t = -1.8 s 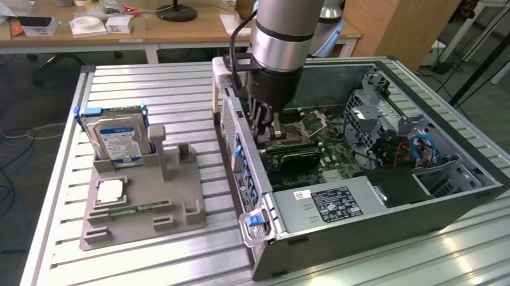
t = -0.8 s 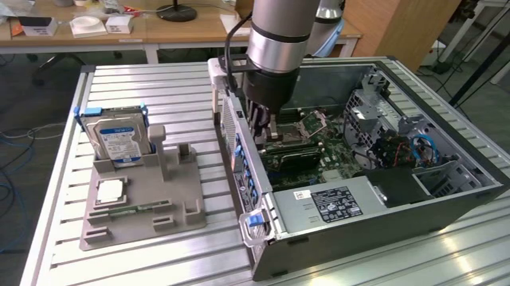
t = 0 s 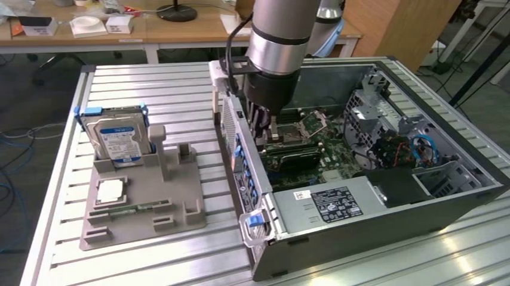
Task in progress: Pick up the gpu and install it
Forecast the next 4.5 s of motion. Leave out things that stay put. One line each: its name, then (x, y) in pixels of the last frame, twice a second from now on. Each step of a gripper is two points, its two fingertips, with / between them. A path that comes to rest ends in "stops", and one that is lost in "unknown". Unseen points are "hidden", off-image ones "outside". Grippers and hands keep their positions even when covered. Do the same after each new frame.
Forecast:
gripper: (255, 153)/(255, 153) (265, 151)/(265, 152) (275, 150)/(275, 151) (285, 151)/(286, 151) (295, 151)/(295, 152) (297, 154)/(297, 154) (296, 155)/(296, 156) (296, 158)/(296, 158) (297, 153)/(297, 153) (300, 146)/(300, 146)

